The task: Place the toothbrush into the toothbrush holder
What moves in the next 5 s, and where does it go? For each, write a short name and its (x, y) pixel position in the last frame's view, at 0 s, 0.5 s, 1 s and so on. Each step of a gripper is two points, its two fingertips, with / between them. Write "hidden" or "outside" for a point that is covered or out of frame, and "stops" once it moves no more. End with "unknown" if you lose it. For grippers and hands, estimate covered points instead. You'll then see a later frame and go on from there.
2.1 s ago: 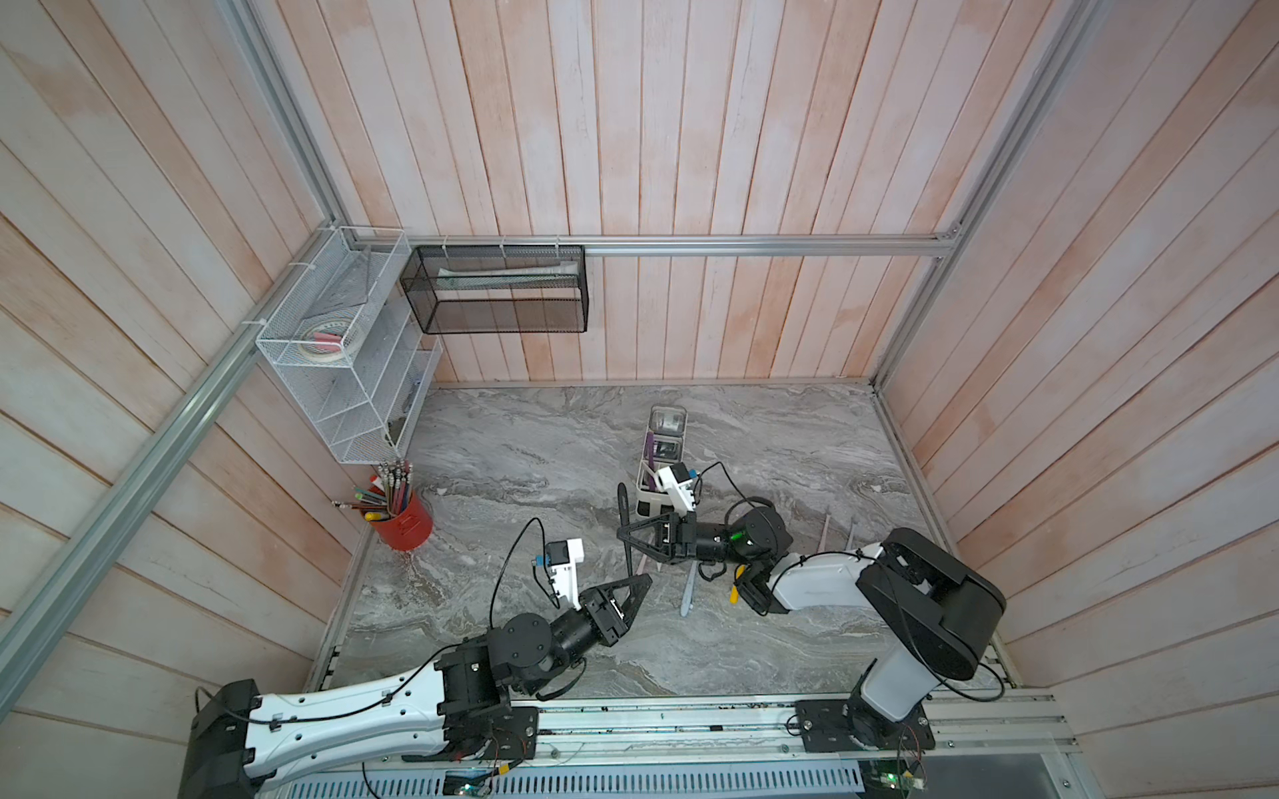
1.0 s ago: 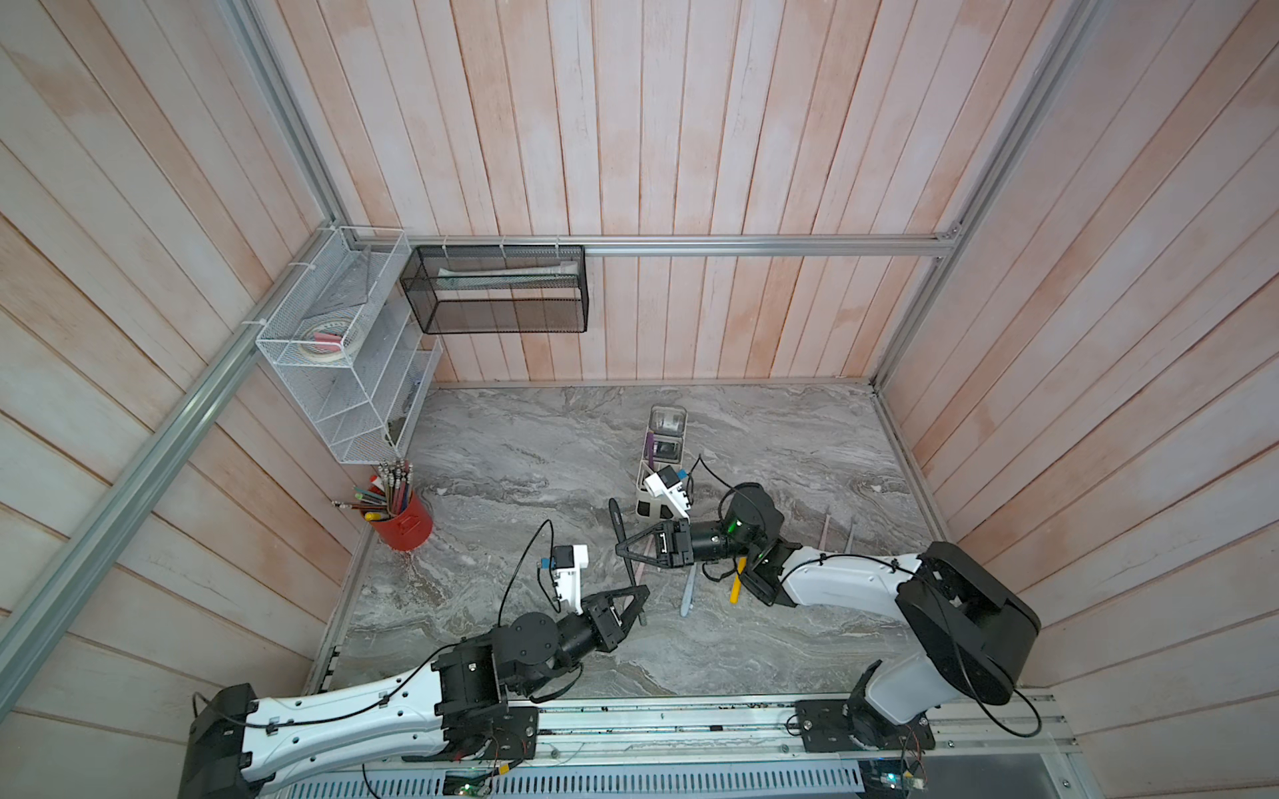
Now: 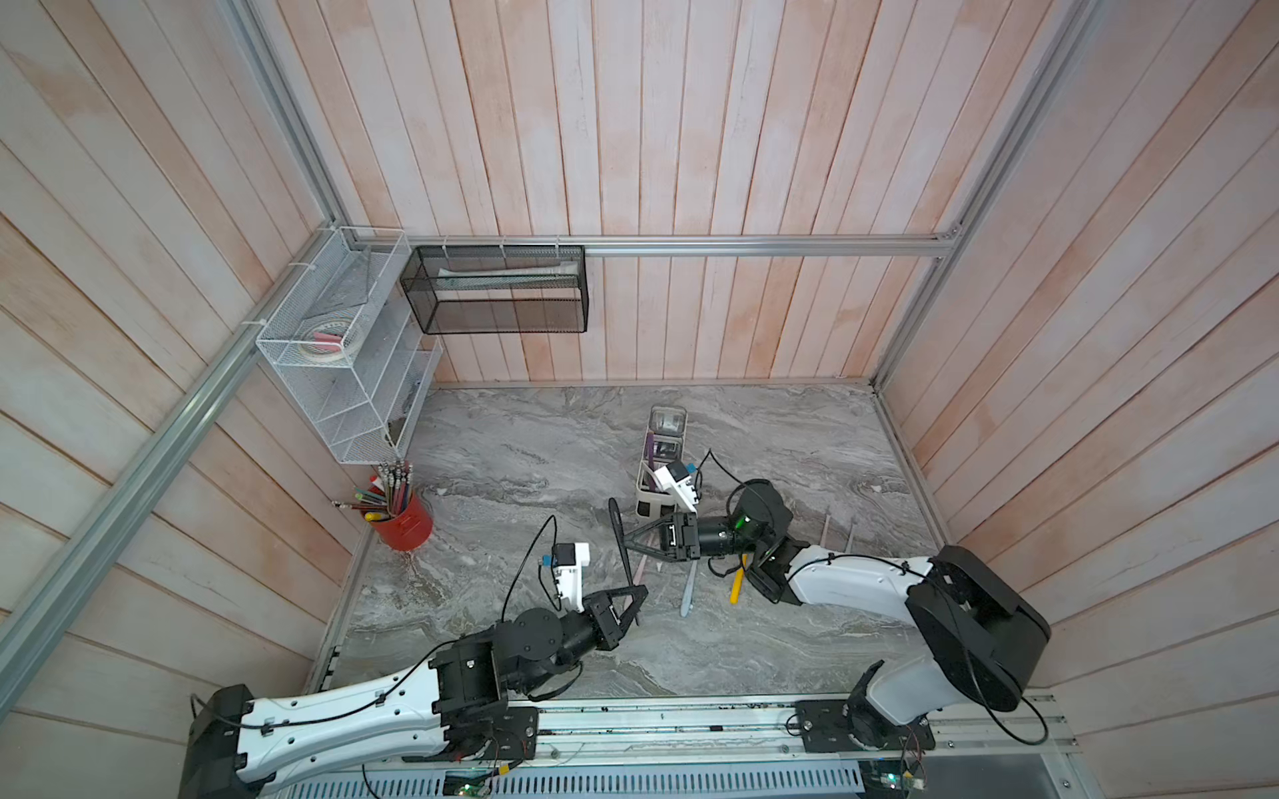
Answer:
black toothbrush: (626, 557) (641, 535) (658, 507) (673, 482) (677, 489) (682, 503) (684, 501) (689, 493) (691, 486) (698, 492) (689, 498)
robot's left gripper: (644, 590)/(645, 589) (632, 565)/(634, 564) (695, 523)/(697, 522) (700, 504)/(700, 502) (705, 507)/(704, 504) (712, 514)/(712, 512) (717, 513)/(716, 511) (720, 507)/(720, 505) (723, 496)/(723, 493) (729, 504)/(729, 501) (720, 512)/(720, 509)
robot's right gripper: (625, 542)/(622, 543) (683, 490)/(694, 481) (725, 486)/(751, 480) (738, 491)/(766, 486) (737, 493)/(766, 489) stops

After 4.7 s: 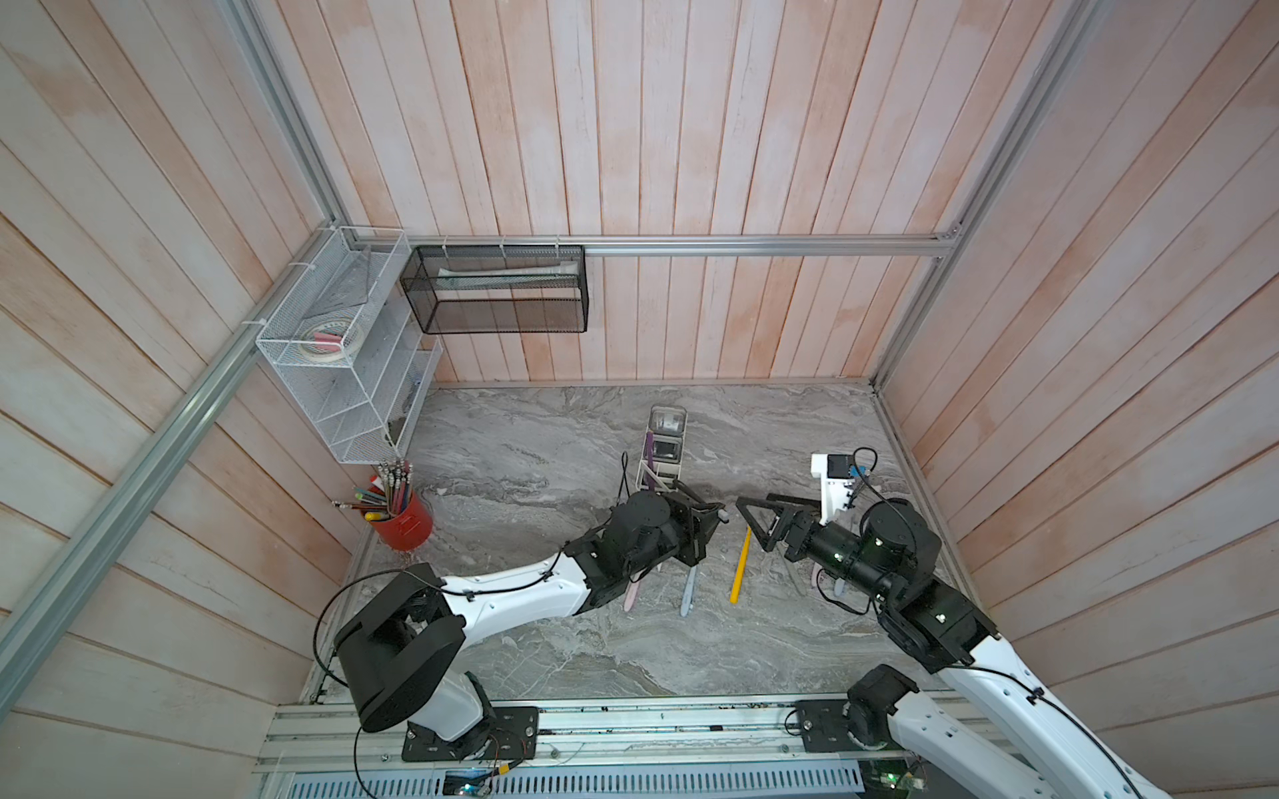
black toothbrush: (691, 497) (688, 499) (687, 501) (686, 501) (685, 500) (687, 498) (667, 486) (657, 480) stops
robot's left gripper: (723, 508)/(723, 506) (720, 512)/(720, 509) (718, 515)/(718, 512) (718, 515)/(718, 511) (715, 517)/(715, 505) (709, 511)/(708, 499) (705, 497)/(703, 485) (692, 482)/(690, 469) (650, 452)/(653, 435) (578, 526)/(602, 504) (541, 577)/(584, 551)
robot's right gripper: (739, 500)/(767, 498) (739, 500)/(767, 498) (739, 500)/(766, 498) (739, 503)/(766, 500) (738, 504)/(765, 502) (738, 505)/(765, 503) (737, 505)/(765, 503) (737, 506)/(764, 504) (723, 517)/(755, 518) (720, 525)/(754, 527) (731, 545)/(767, 550)

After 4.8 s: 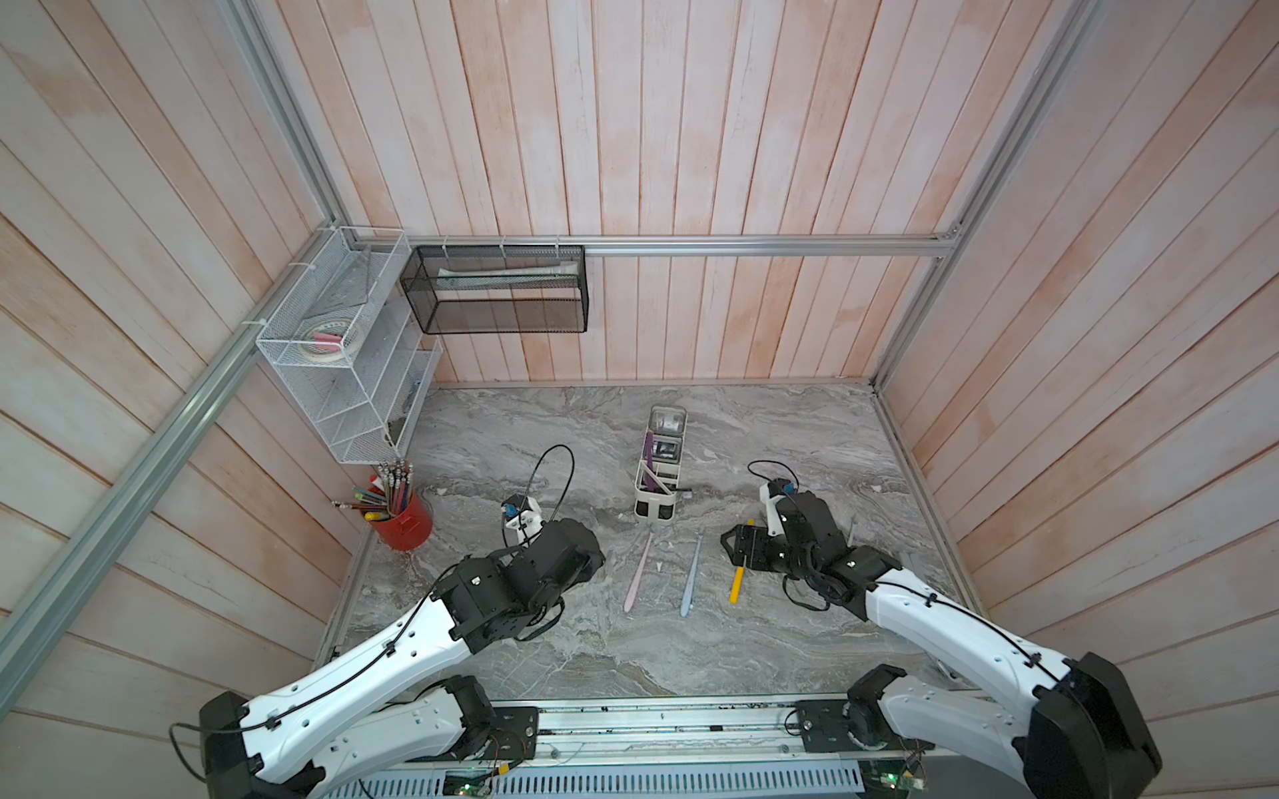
yellow toothbrush: (741, 565) (741, 565) (741, 565) (741, 565) (741, 565) (743, 565) (746, 563) (738, 558) (712, 553) (690, 573) (683, 575)
robot's left gripper: (555, 560)/(593, 536) (532, 586)/(579, 558) (530, 591)/(577, 563) (530, 592)/(577, 564) (532, 592)/(580, 565) (532, 592)/(580, 565) (533, 591)/(581, 564) (539, 587)/(586, 560) (584, 537)/(627, 512) (611, 519)/(648, 496) (639, 515)/(663, 497)
robot's right gripper: (723, 539)/(758, 543) (736, 538)/(767, 541) (733, 541)/(759, 543) (731, 545)/(753, 546) (733, 542)/(750, 543) (737, 542)/(747, 543) (739, 541)/(745, 542) (737, 526)/(742, 527) (699, 527)/(703, 526) (674, 551)/(677, 549) (664, 551)/(668, 548)

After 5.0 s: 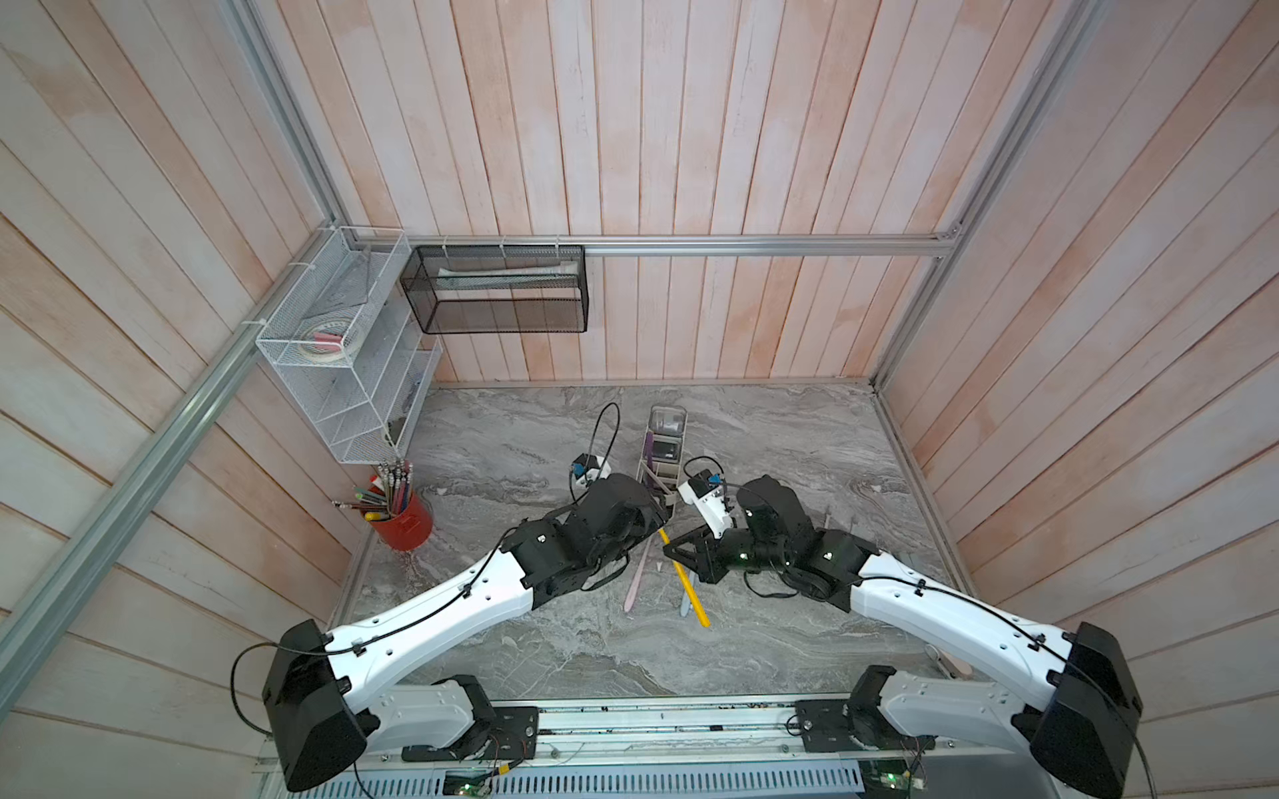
yellow toothbrush: (683, 575) (681, 575) (679, 574) (677, 573) (677, 573) (672, 573) (655, 527) (648, 490) (649, 475) (649, 473) hidden
robot's left gripper: (639, 515)/(663, 497) (650, 517)/(664, 506) (655, 519)/(664, 513) (659, 517)/(663, 513) (659, 515)/(661, 514) (655, 517)/(657, 515) (634, 461)/(637, 460) (640, 413)/(643, 413) (648, 402)/(651, 401) (657, 395)/(660, 395) (655, 393)/(658, 393)
robot's right gripper: (664, 551)/(668, 548) (661, 548)/(664, 546) (660, 545)/(663, 543) (658, 546)/(661, 543) (657, 546)/(661, 544) (657, 549)/(673, 538) (722, 537)/(748, 500) (728, 554)/(754, 516) stops

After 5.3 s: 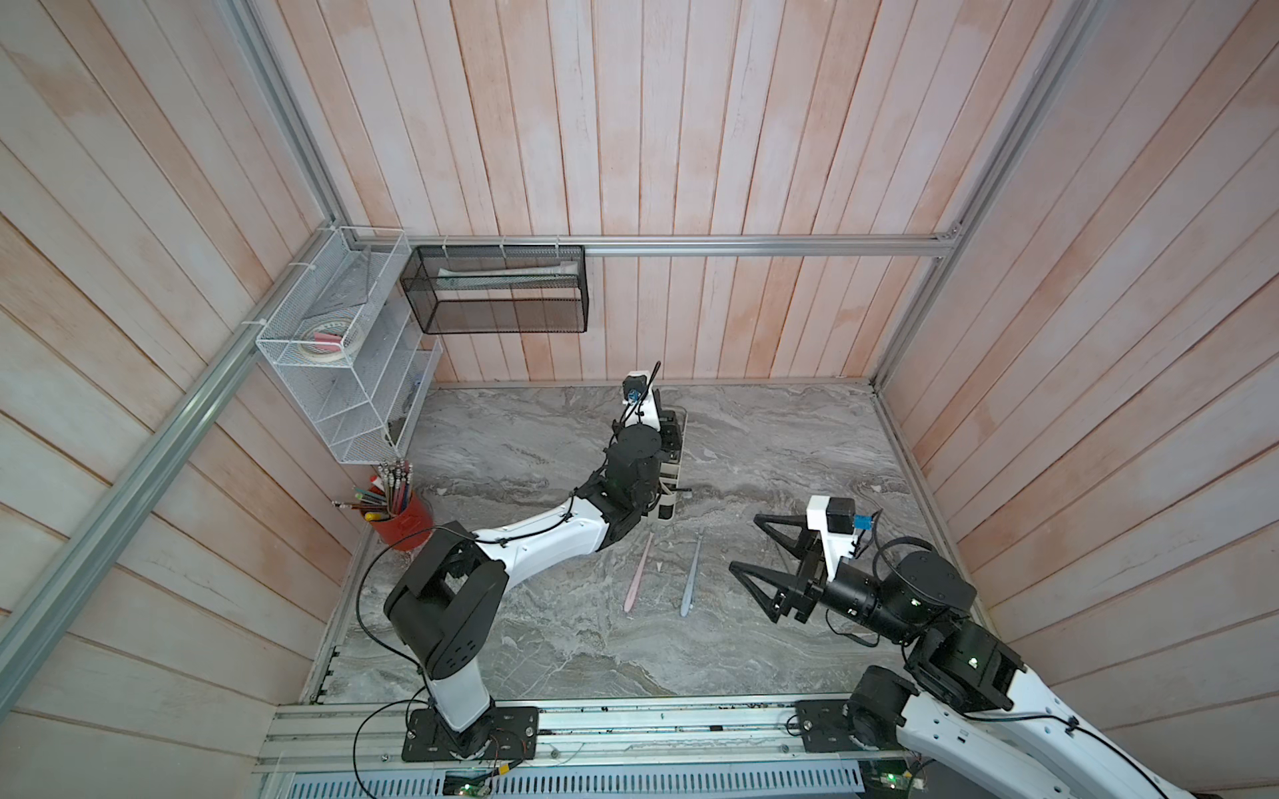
robot's left gripper: (655, 392)/(657, 392) (653, 399)/(655, 399) (652, 403)/(654, 403) (650, 414)/(660, 414) (647, 421)/(668, 421) (644, 421)/(676, 422) (629, 360)/(682, 361) (577, 442)/(633, 432) (552, 520)/(605, 504) (552, 541)/(604, 527) (558, 542)/(609, 530)
robot's right gripper: (731, 564)/(754, 519) (731, 565)/(753, 520) (729, 566)/(752, 522) (729, 566)/(752, 522) (729, 566)/(751, 522) (729, 566)/(751, 522) (735, 532)/(771, 507) (784, 510)/(832, 525) (838, 497)/(890, 524) (851, 532)/(890, 552) (815, 565)/(848, 579)

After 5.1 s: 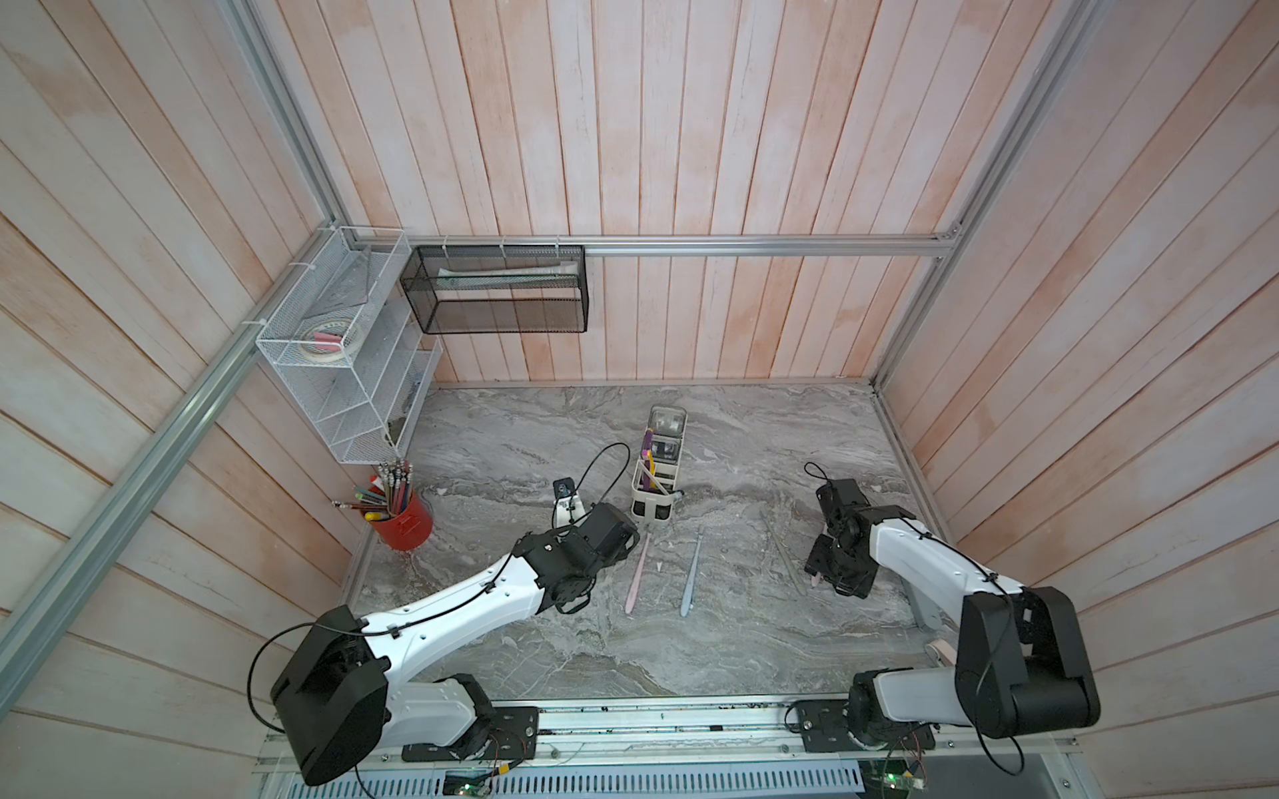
grey-blue toothbrush: hidden hidden hidden (839, 555) (835, 555) (835, 555) hidden hidden (773, 551) (753, 557) (735, 557)
robot's left gripper: (558, 542)/(610, 530) (560, 544)/(611, 531) (561, 547)/(612, 535) (563, 547)/(615, 537) (564, 548)/(616, 538) (566, 550)/(618, 541) (570, 553)/(621, 544) (573, 552)/(624, 542) (586, 553)/(636, 541) (613, 547)/(657, 528) (656, 524)/(694, 501)
robot's right gripper: (816, 573)/(848, 588) (832, 572)/(858, 587) (833, 571)/(855, 585) (831, 573)/(847, 583) (831, 567)/(841, 574) (832, 567)/(839, 571) (834, 575)/(841, 580) (811, 556)/(818, 560) (768, 565)/(776, 566) (750, 570)/(757, 571) (733, 577)/(740, 578)

